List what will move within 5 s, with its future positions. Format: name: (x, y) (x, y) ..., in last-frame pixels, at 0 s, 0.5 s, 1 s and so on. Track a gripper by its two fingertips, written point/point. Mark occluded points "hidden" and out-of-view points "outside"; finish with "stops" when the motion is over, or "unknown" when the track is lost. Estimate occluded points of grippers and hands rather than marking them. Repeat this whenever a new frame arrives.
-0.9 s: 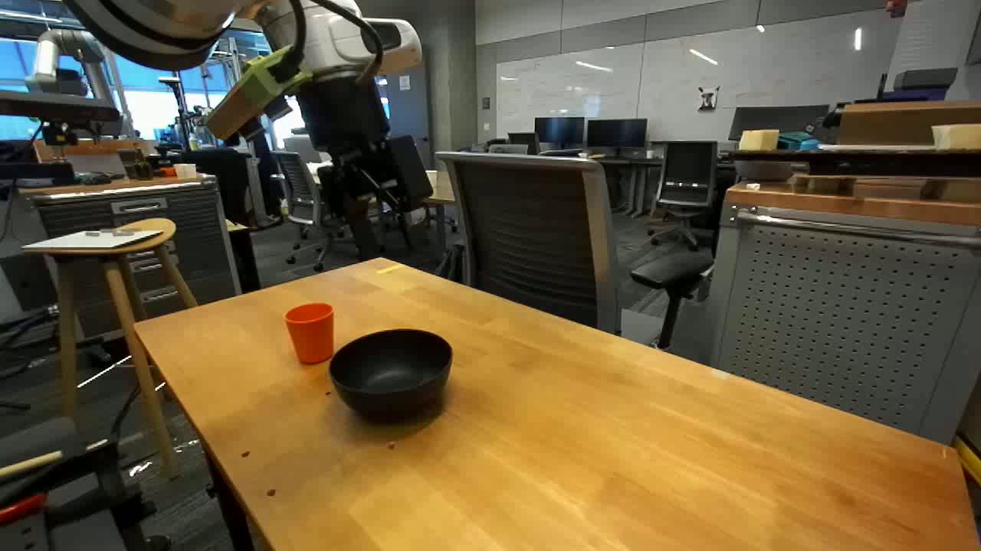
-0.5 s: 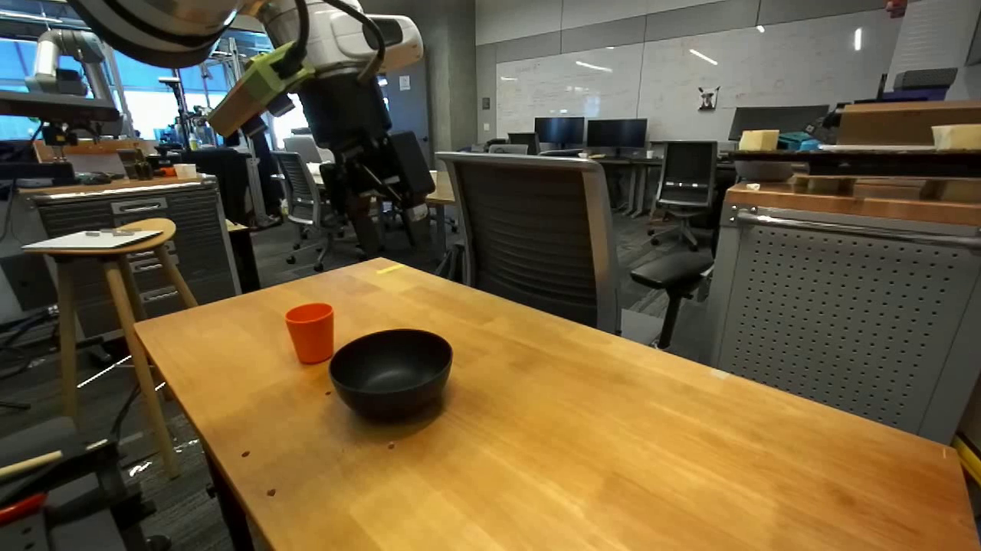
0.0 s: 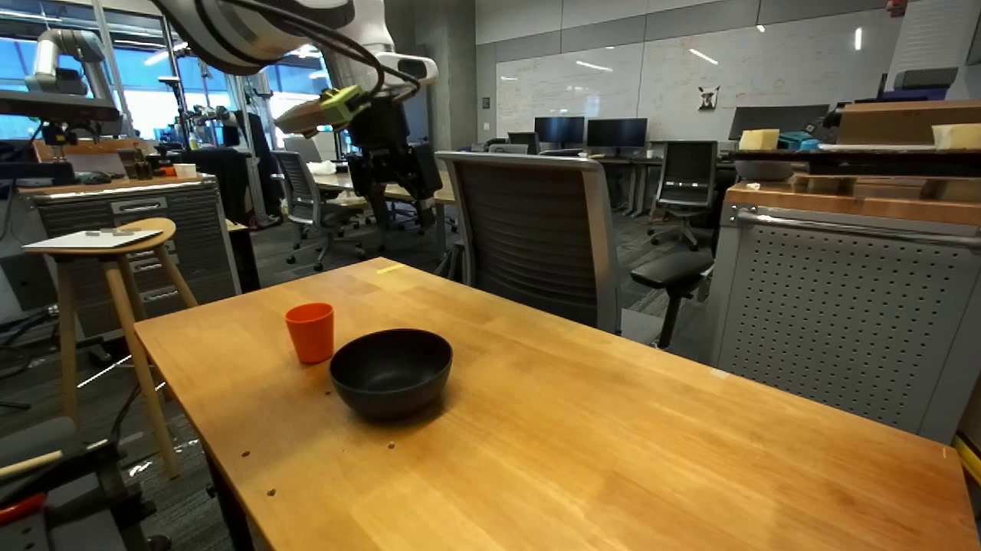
orange plastic cup: (311, 334) (311, 334) (311, 334) (311, 334) (311, 334) (324, 331) (346, 323) (395, 301) (412, 338) (423, 362) (420, 364)
gripper: (429, 226)/(388, 226) (408, 278)/(371, 264) (377, 298)/(342, 279) (349, 317)/(315, 297) (341, 335)/(312, 319) (351, 334)/(342, 330) (360, 314)/(358, 313) (406, 289)/(405, 288) (422, 334)/(421, 332) (431, 361)/(429, 356) (453, 327)/(433, 312)

